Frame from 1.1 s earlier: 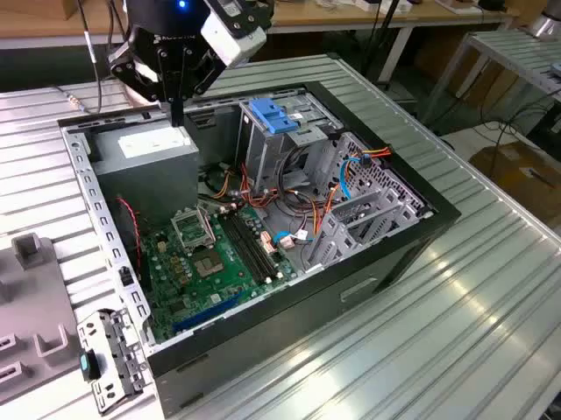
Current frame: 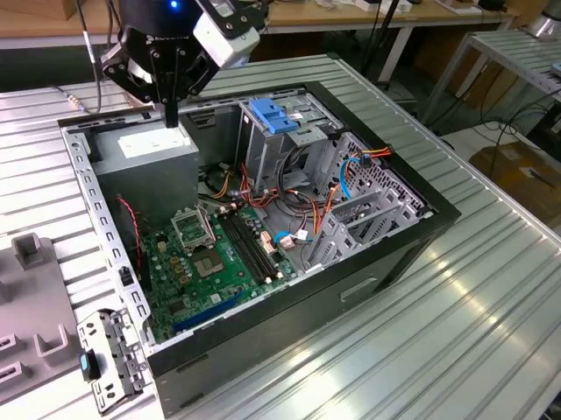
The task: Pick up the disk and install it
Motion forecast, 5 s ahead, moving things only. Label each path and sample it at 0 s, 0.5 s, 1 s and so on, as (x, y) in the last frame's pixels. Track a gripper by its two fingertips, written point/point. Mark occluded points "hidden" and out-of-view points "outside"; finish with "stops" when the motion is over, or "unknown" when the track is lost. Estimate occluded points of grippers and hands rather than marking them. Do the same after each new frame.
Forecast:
gripper: (171, 125)/(170, 125) (166, 126)/(165, 126) (162, 127)/(162, 127) (159, 127)/(159, 127) (155, 128)/(154, 128) (153, 129)/(153, 129) (153, 129)/(152, 129) (151, 129)/(150, 129) (147, 130)/(146, 130) (141, 131)/(141, 131) (135, 132)/(134, 132)

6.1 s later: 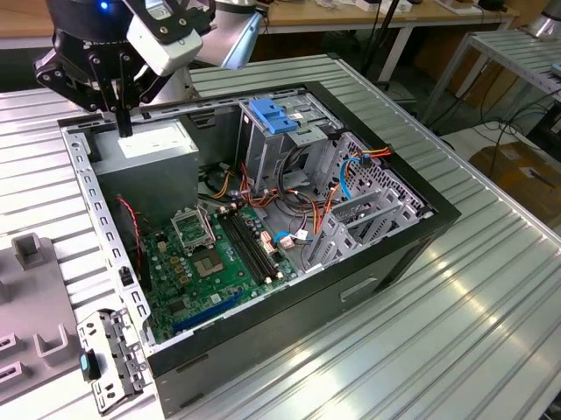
gripper: (125, 134)/(124, 134) (120, 135)/(120, 135) (114, 136)/(114, 136) (109, 137)/(108, 137) (104, 138)/(104, 138) (98, 139)/(98, 139) (93, 140)/(92, 141) (88, 141)/(88, 141) (83, 142)/(83, 142) (74, 144)/(74, 144) (68, 145)/(67, 146)

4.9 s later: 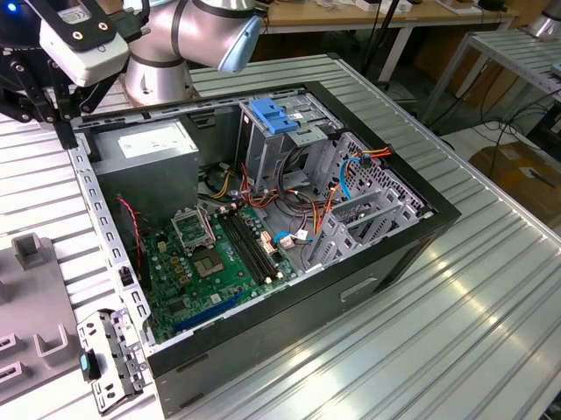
gripper: (69, 145)/(68, 145) (63, 146)/(62, 147) (57, 148)/(57, 148) (50, 149)/(49, 149) (44, 150)/(43, 150) (38, 151)/(37, 152) (29, 153)/(29, 153) (21, 155)/(20, 155) (12, 157)/(11, 157) stops

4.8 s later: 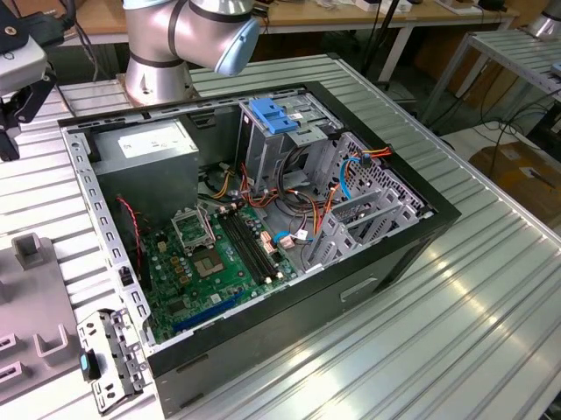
gripper: (11, 157)/(10, 157) (8, 157)/(8, 158) (2, 158)/(1, 158) outside outside outside outside outside outside outside outside

